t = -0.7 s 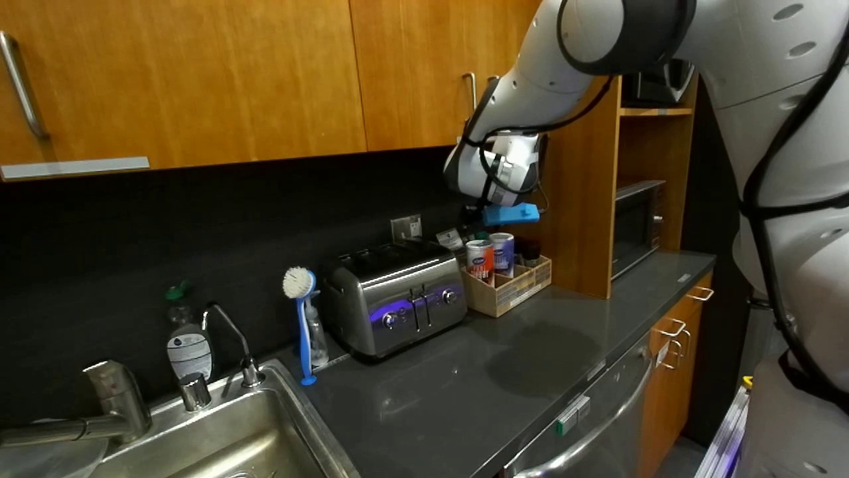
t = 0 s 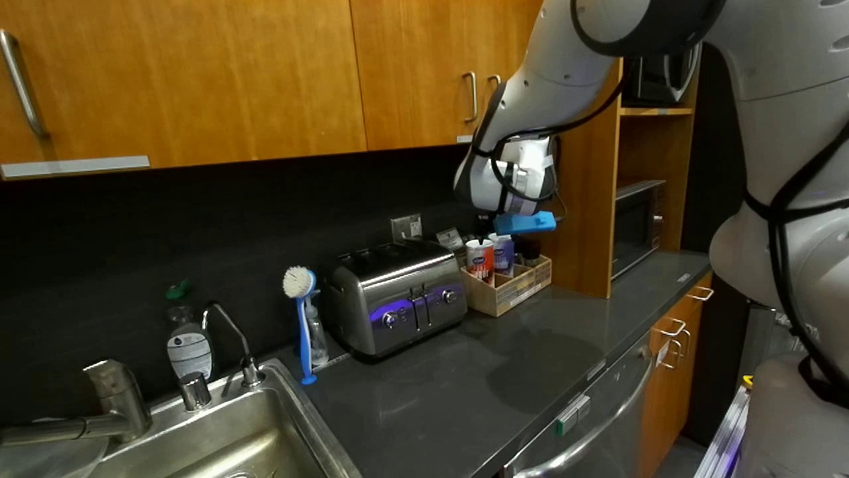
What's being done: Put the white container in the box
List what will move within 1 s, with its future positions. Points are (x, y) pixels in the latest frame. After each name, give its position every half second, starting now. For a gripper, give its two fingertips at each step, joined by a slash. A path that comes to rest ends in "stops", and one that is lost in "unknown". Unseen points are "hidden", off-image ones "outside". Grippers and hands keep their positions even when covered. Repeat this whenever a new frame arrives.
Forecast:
gripper: (512, 238)/(482, 241) (525, 240)/(493, 244) (536, 270)/(508, 277)

